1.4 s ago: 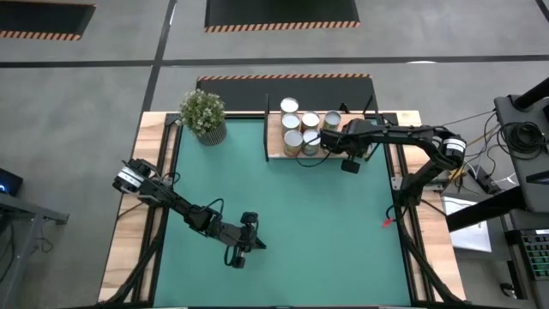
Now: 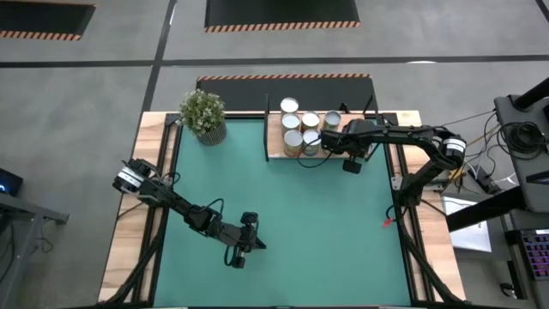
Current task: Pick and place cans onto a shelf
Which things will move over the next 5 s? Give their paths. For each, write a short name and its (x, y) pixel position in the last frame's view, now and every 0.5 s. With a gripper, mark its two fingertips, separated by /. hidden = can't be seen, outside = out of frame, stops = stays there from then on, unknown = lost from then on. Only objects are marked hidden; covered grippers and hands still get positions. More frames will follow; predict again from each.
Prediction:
robot's right gripper: (361, 147)/(361, 147) (361, 148)/(361, 148) (360, 150)/(360, 150) (356, 150)/(356, 150) (354, 147)/(354, 147) (358, 165)/(358, 165) (361, 160)/(361, 160) (356, 152)/(356, 152) (339, 149)/(339, 149) (334, 145)/(334, 145) (335, 136)/(335, 136)

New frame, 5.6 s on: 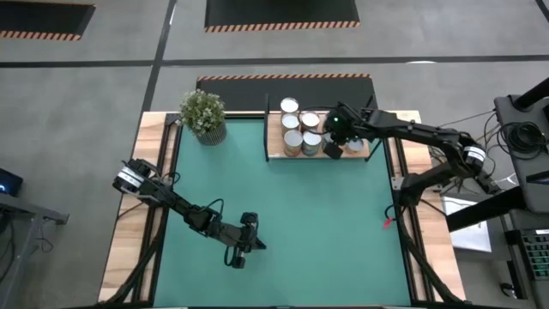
robot's left gripper: (265, 249)/(265, 249) (264, 249)/(264, 249) (265, 249)/(265, 249) (265, 249)/(265, 249) (264, 248)/(264, 248) (264, 248)/(264, 248) (264, 248)/(264, 248) (264, 248)/(264, 248) (265, 249)/(265, 249) (273, 247)/(273, 247) (289, 230)/(289, 230)
robot's right gripper: (332, 135)/(332, 135) (334, 138)/(334, 138) (333, 139)/(333, 139) (329, 127)/(329, 127) (332, 118)/(332, 118) (332, 119)/(332, 119) (334, 121)/(334, 121) (332, 121)/(332, 121) (327, 121)/(327, 121) (314, 150)/(314, 150) (314, 157)/(314, 157)

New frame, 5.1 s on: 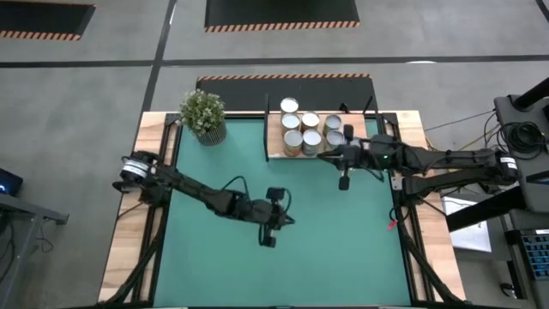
robot's left gripper: (293, 224)/(293, 224) (297, 168)/(297, 168) (301, 154)/(301, 154) (297, 139)/(297, 139) (298, 139)/(298, 139) (295, 138)/(295, 138) (295, 138)/(295, 138) (295, 138)/(295, 138) (298, 144)/(298, 144) (271, 178)/(271, 178) (235, 177)/(235, 177)
robot's right gripper: (316, 156)/(316, 156) (324, 153)/(324, 153) (324, 151)/(324, 151) (325, 151)/(325, 151) (326, 151)/(326, 151) (326, 152)/(326, 152) (326, 152)/(326, 152) (326, 152)/(326, 152) (328, 154)/(328, 154) (338, 158)/(338, 158) (342, 163)/(342, 163)

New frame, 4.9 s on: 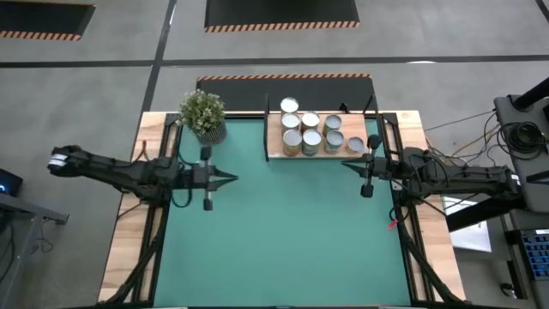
robot's left gripper: (240, 178)/(240, 178) (224, 177)/(224, 177) (221, 179)/(221, 179) stops

